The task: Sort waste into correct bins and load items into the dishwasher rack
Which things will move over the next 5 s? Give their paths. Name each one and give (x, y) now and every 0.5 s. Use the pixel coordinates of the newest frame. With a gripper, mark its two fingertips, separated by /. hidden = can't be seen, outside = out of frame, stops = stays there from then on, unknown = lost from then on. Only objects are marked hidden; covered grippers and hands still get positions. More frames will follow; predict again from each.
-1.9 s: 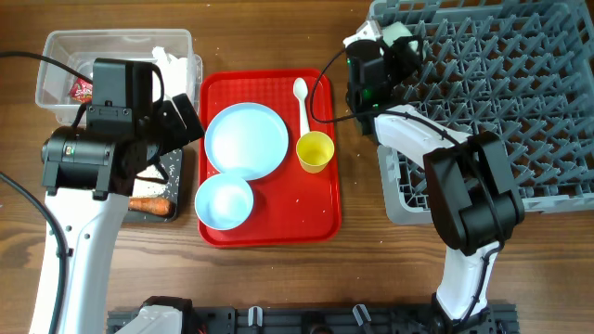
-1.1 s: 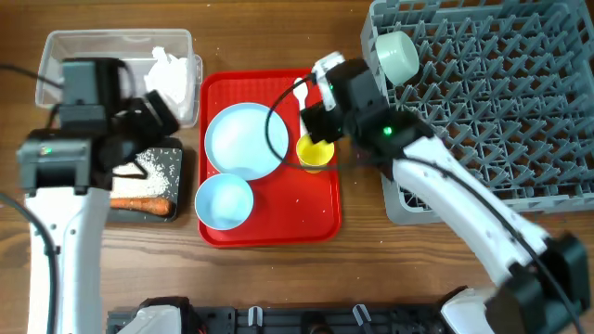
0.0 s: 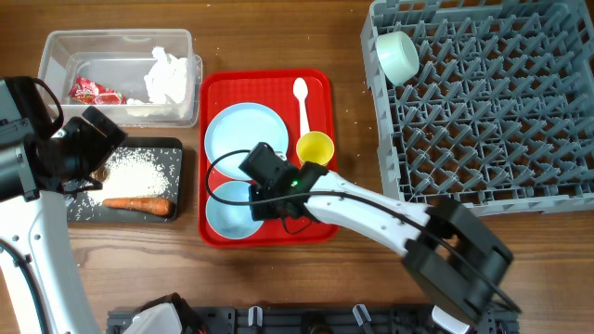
light blue bowl: (235, 210) (439, 82) (450, 80) (426, 100) hidden hidden hidden hidden (408, 125) stops
yellow cup: (315, 151) (315, 151) (315, 151) (315, 151) (315, 151) (315, 151) (315, 151) (310, 141) (303, 127) (284, 97) (272, 83)
robot's left gripper: (79, 174)/(116, 132) (79, 174)/(117, 132) (79, 173)/(116, 130) (78, 173)/(116, 130) (79, 173)/(116, 131) (117, 156)/(161, 128) (266, 127)/(304, 132) (300, 145)/(304, 145) (278, 112)/(278, 112) (269, 91)/(269, 91) (269, 91)/(268, 89)
robot's right gripper: (262, 207)/(263, 207) (478, 107)/(479, 107) (460, 79)/(461, 79) (413, 97)/(429, 87) (349, 110)/(394, 87) (309, 124)/(350, 109) (382, 114)/(427, 113) (384, 115)/(427, 115) (361, 94)/(399, 89) (281, 101)/(296, 83) (279, 95)/(288, 80)

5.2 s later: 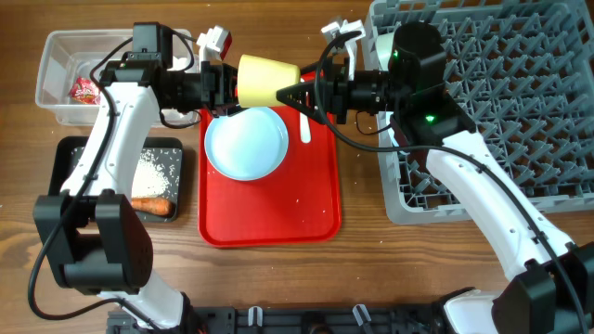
yellow cup: (268, 82) (346, 97) (414, 139) (416, 166) (417, 186) stops
light blue plate: (246, 141) (246, 141) (246, 141) (246, 141) (246, 141) (246, 141) (265, 138) (388, 77) (458, 51) (451, 75) (460, 76)
robot's left gripper: (269, 93)/(268, 88) (266, 98)/(270, 91) (244, 115)/(259, 108) (235, 120)/(254, 113) (168, 111)/(205, 103) (145, 133)/(185, 120) (142, 135)/(182, 122) (140, 128)/(183, 115) (139, 124)/(182, 110) (136, 128)/(185, 112) (113, 140)/(163, 117)
robot's right gripper: (279, 95)/(286, 80) (367, 85)/(383, 84) (426, 167)/(456, 175) (411, 169)/(456, 180) (305, 115)/(340, 114) (283, 147)/(301, 150) (289, 155)/(289, 155) (450, 72)/(450, 72) (535, 43)/(536, 43) (457, 55)/(510, 47) (299, 62)/(344, 59)

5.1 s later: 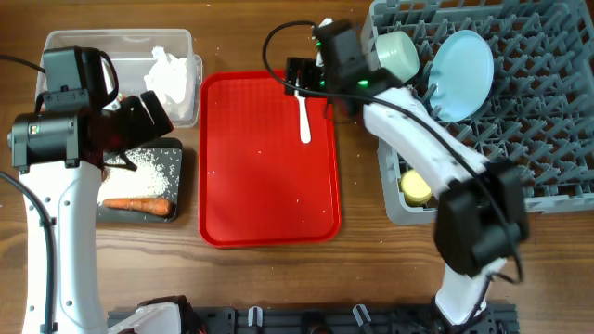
white plastic spoon: (303, 109) (303, 109) (385, 132) (468, 155) (484, 173) (484, 186) hidden hidden (479, 188) stops
robot's left gripper: (112, 140)/(162, 117) (113, 142)/(163, 119) (113, 144)/(163, 121) (115, 144)/(165, 121) (120, 144)/(169, 120) (120, 143)/(169, 120) (120, 143)/(169, 120) (120, 143)/(169, 120) (120, 143)/(169, 120) (107, 122)/(161, 103) (159, 167)/(208, 172)
robot's right gripper: (286, 73)/(326, 75) (291, 101)/(308, 103) (290, 110)/(291, 110) (461, 133)/(462, 133) (483, 160)/(502, 179) (465, 140)/(500, 162) (462, 149)/(511, 169) (427, 166)/(470, 168) (423, 170)/(463, 170) stops

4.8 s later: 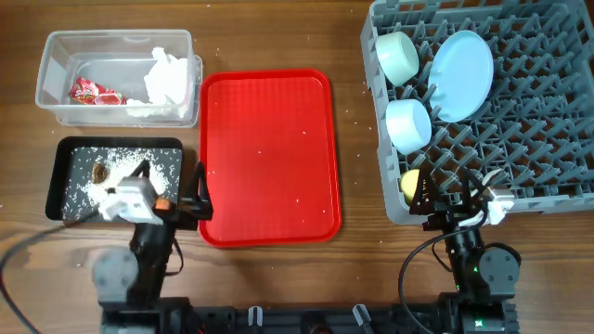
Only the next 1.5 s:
robot's left gripper: (148, 160)/(199, 162) (166, 173)/(213, 177) stops

